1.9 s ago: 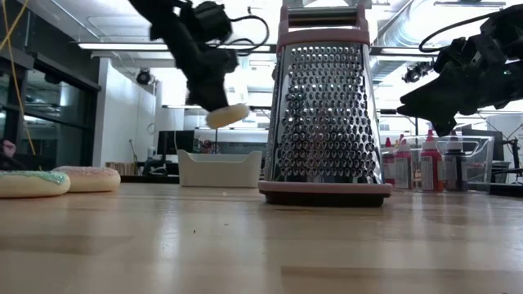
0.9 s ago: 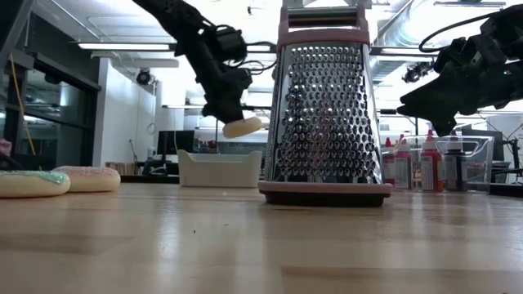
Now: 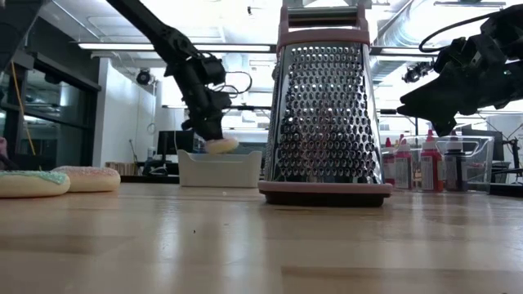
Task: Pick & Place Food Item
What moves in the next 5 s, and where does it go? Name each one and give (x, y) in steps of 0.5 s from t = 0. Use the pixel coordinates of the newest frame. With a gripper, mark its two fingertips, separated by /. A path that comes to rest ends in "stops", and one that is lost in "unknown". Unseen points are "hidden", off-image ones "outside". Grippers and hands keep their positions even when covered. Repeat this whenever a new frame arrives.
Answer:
pale cream donut: (221, 146) (221, 163) hidden hidden hidden hidden hidden hidden hidden hidden hidden
robot's left gripper: (217, 136)/(222, 134) (216, 156)/(221, 155) (215, 156)/(220, 155) (215, 156)/(221, 155) (218, 150)/(225, 148) (225, 126)/(231, 123) (225, 127)/(231, 124) (214, 126)/(216, 121) (210, 112)/(212, 105) (197, 105)/(198, 97) (154, 103)/(154, 94)

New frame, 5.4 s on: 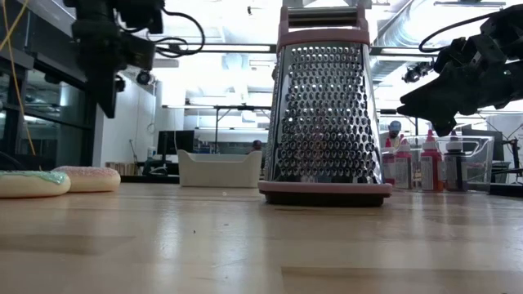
pink frosted donut: (85, 179) (85, 179) (85, 179) (85, 179) (85, 179) (85, 179) (85, 179) (86, 178) (97, 166) (114, 146) (132, 127)
robot's left gripper: (121, 105)/(120, 97) (95, 107)/(102, 102) (86, 118)/(96, 116) (96, 133)/(103, 133) (85, 150)/(96, 151) (82, 161)/(93, 162) (79, 167)/(91, 169) (80, 173)/(91, 174) (82, 173)/(89, 174) (103, 147)/(110, 145) (128, 130)/(135, 126)

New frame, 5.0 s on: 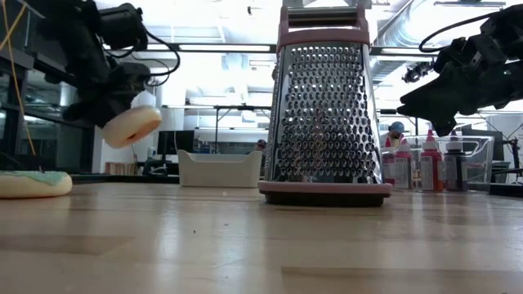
pink frosted donut: (132, 127) (189, 118) (222, 111) (232, 112) (223, 119) (217, 121) (215, 138) (213, 152) (211, 155) (211, 159) (212, 163)
robot's left gripper: (128, 130)/(135, 126) (186, 122)/(192, 116) (229, 112)/(234, 105) (237, 113)/(242, 109) (214, 118)/(219, 117) (215, 118)/(218, 118) (219, 128)/(220, 128) (213, 143)/(214, 144) (208, 151)/(209, 152) stops

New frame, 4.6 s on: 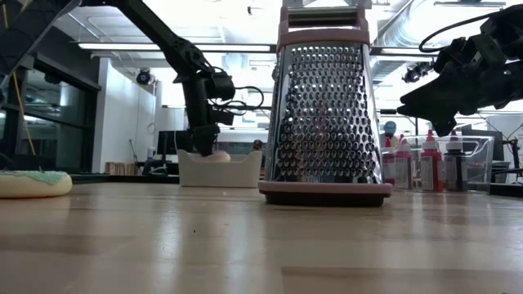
robot's left gripper: (207, 151)/(210, 153) (206, 148)/(209, 151) (213, 123)/(216, 125) (202, 116)/(203, 114) (194, 107)/(190, 101) (182, 105)/(177, 97) (142, 117)/(136, 109) (103, 124)/(92, 116) (103, 121)/(98, 112) (84, 117)/(93, 109) (55, 127)/(68, 120)

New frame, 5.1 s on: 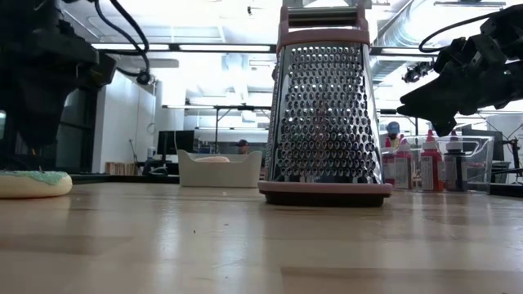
green frosted donut: (26, 185) (26, 185) (26, 185) (26, 185) (26, 185) (31, 180) (48, 165) (74, 141) (112, 128) (169, 126) (214, 129)
robot's left gripper: (54, 130)/(66, 125) (57, 146)/(65, 145) (49, 159)/(54, 162) (45, 167)/(50, 171) (46, 167)/(50, 171) (47, 167)/(50, 170) (68, 146)/(70, 147) (100, 108)/(103, 107) (123, 112)/(127, 110) (182, 110)/(186, 107) (221, 112)/(225, 110)

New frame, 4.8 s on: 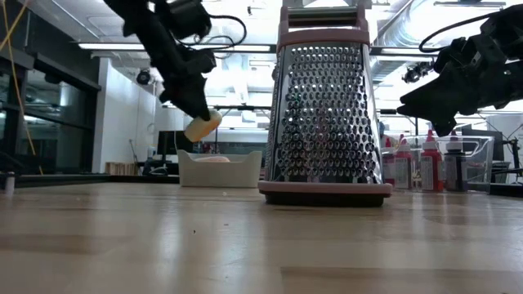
green frosted donut: (203, 125) (231, 134) (240, 141) (243, 147) (247, 153) (246, 153) (241, 162) (239, 163) (230, 164) stops
robot's left gripper: (206, 110)/(210, 108) (239, 115)/(242, 115) (243, 126)/(245, 126) (253, 130)/(256, 129) (249, 140)/(252, 137) (249, 139)/(252, 136) (246, 141)/(250, 136) (246, 141)/(250, 136) (245, 121)/(249, 116) (246, 109)/(249, 104) (238, 116)/(240, 111)

